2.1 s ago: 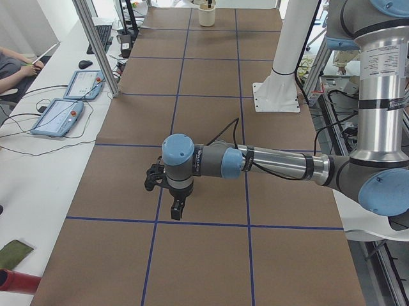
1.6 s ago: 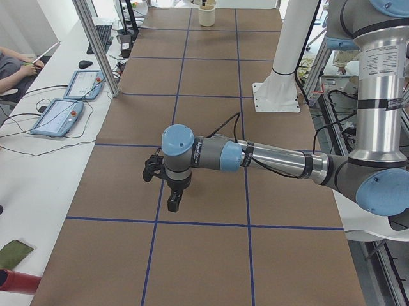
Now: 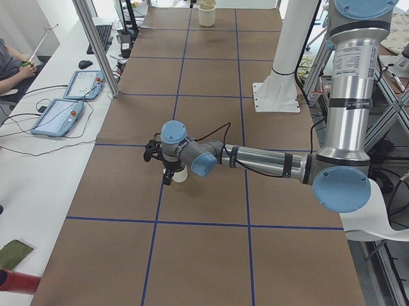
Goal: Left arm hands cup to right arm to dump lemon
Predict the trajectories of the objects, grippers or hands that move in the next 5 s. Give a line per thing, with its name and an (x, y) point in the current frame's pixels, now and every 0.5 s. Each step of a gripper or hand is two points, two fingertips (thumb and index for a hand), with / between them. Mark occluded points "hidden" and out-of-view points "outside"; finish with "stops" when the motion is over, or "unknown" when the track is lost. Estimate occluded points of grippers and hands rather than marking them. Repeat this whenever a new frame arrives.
white cup with handle: (179, 174) (179, 174) (179, 173) (180, 171) (171, 149) (160, 123) (151, 99) (153, 89) (154, 79) (156, 68) (158, 68)
thin stick with green handle: (38, 46) (49, 41) (56, 38) hidden hidden hidden (66, 28) (58, 35) (50, 42) (41, 49) (44, 51)
person's left-side hand: (30, 64)/(35, 69) (59, 51)/(63, 54) (85, 41)/(89, 45) (106, 43)/(111, 48) (96, 40)/(101, 45) (82, 37)/(87, 42) (69, 34)/(74, 39) (58, 45)/(63, 50) (48, 57)/(52, 61) (38, 69)/(42, 72) (37, 69)/(41, 72)
person's right-side hand: (28, 57)/(31, 61) (37, 49)/(41, 54) (43, 43)/(49, 48) outside outside outside outside outside outside (41, 62)/(44, 67) (41, 62)/(44, 67)
robot's left gripper: (168, 182)/(174, 164) (173, 181)/(177, 164) (175, 180)/(178, 169) (176, 173)/(177, 172) (175, 154)/(176, 153) (157, 129)/(158, 128) (150, 100)/(150, 99) (153, 80)/(153, 80) (155, 70)/(155, 70) (157, 68)/(157, 68) (161, 68)/(161, 68)
robot's right gripper: (191, 8)/(186, 1) (191, 8)/(186, 2) (191, 8)/(186, 2) (191, 8)/(186, 2) (189, 10)/(183, 3) (184, 24)/(175, 18) (178, 37)/(169, 30) (175, 54)/(167, 45) (173, 64)/(166, 54) stops

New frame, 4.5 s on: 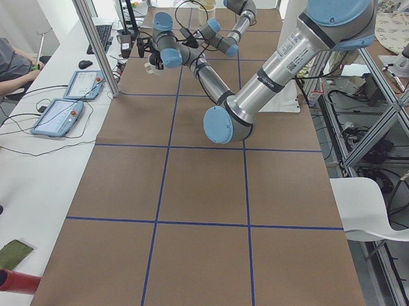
white cup with handle: (156, 68) (159, 68) (161, 67) (163, 67) (165, 66) (167, 65) (168, 64) (169, 64) (170, 63) (170, 63) hidden
robot's left gripper: (158, 68)/(158, 68) (161, 68)/(161, 68) (163, 69)/(163, 68) (166, 68)/(166, 68) (167, 67)/(167, 66) (169, 66)/(169, 65) (171, 65)/(171, 64) (172, 64)/(172, 63) (172, 64)/(172, 63) (173, 65)/(173, 61) (173, 68)/(171, 54)

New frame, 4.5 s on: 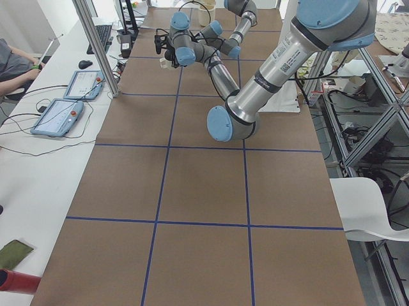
white cup with handle: (170, 63) hidden hidden hidden hidden (180, 15) (191, 10) (201, 5) (205, 2) (206, 1) hidden
robot's left gripper: (173, 66)/(173, 60) (172, 69)/(171, 54) (161, 86)/(162, 71) (151, 111)/(155, 95) (141, 142)/(152, 127) (143, 148)/(154, 133) (143, 147)/(154, 132) (144, 145)/(154, 130) (144, 143)/(155, 128) stops
robot's right gripper: (174, 67)/(167, 56) (174, 67)/(167, 57) (171, 59)/(165, 49) (169, 44)/(164, 34) (173, 32)/(169, 24) (184, 19)/(182, 14) (198, 12)/(196, 10) (205, 8)/(204, 9) outside/(207, 5) outside/(207, 4) outside/(205, 2)

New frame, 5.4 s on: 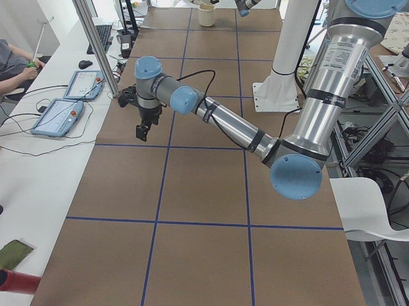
white cup with handle: hidden hidden hidden hidden hidden hidden hidden hidden hidden (181, 10) (175, 23)
thin stick with green handle: (38, 43) (6, 44) hidden hidden hidden hidden hidden hidden hidden hidden hidden
person's left-side hand: (33, 67)/(38, 71) (9, 52)/(16, 57) outside outside outside outside outside outside outside outside outside
robot's left gripper: (144, 140)/(155, 125) (144, 140)/(155, 125) (144, 140)/(155, 125) (144, 140)/(155, 125) (144, 140)/(155, 125) (144, 140)/(155, 125) (145, 140)/(155, 125) (145, 140)/(156, 125) (148, 138)/(159, 122) (148, 135)/(158, 119) (151, 129)/(158, 113)
robot's right gripper: outside/(205, 1) outside outside outside outside outside outside outside (192, 2)/outside (182, 11)/(175, 5) (171, 26)/(165, 19)

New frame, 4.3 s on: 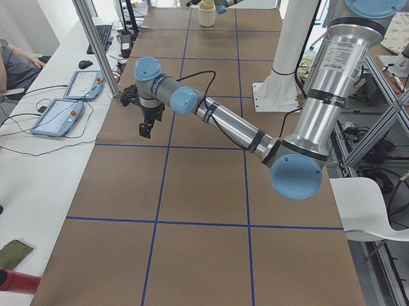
white cup with handle: (185, 3) (178, 16) (171, 29) (166, 40) hidden hidden hidden (160, 61) stops
robot's left gripper: (148, 137)/(159, 121) (149, 133)/(158, 117) (153, 123)/(159, 106) (161, 103)/(161, 86) (163, 90)/(162, 74) (166, 79)/(165, 64) (168, 71)/(166, 57) (165, 71)/(163, 60) (165, 68)/(163, 62) stops
robot's right gripper: (186, 5)/outside (176, 17)/(170, 11) (168, 37)/(162, 29) (165, 51)/(161, 43) (161, 59)/(157, 48) (158, 65)/(155, 54) (160, 69)/(157, 57) (162, 67)/(160, 56) stops

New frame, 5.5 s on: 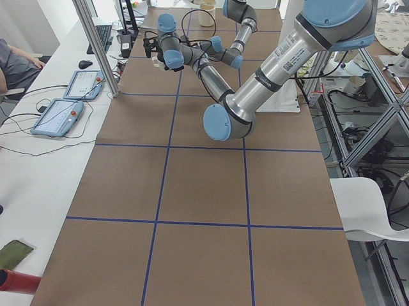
white cup with handle: (162, 61) (161, 61) (161, 61) (161, 61) (161, 62) (161, 62) (160, 63) (160, 71) (160, 79) (166, 106) (174, 140)
robot's left gripper: (166, 66)/(165, 63) (165, 65)/(165, 65) (165, 65)/(165, 65) (165, 65)/(165, 64) (165, 65)/(165, 64) (165, 65)/(165, 64) (165, 66)/(165, 65) (164, 67)/(164, 67) (164, 79)/(164, 79) (164, 110)/(164, 109) (170, 144)/(171, 143)
robot's right gripper: (164, 68)/(162, 56) (165, 68)/(162, 55) (167, 68)/(164, 55) (177, 71)/(174, 58) (186, 67)/(182, 54) (193, 57)/(189, 46) (188, 55)/(184, 45) (174, 50)/(172, 40) (174, 42)/(172, 34) (175, 31)/(173, 23) (179, 22)/(177, 15)

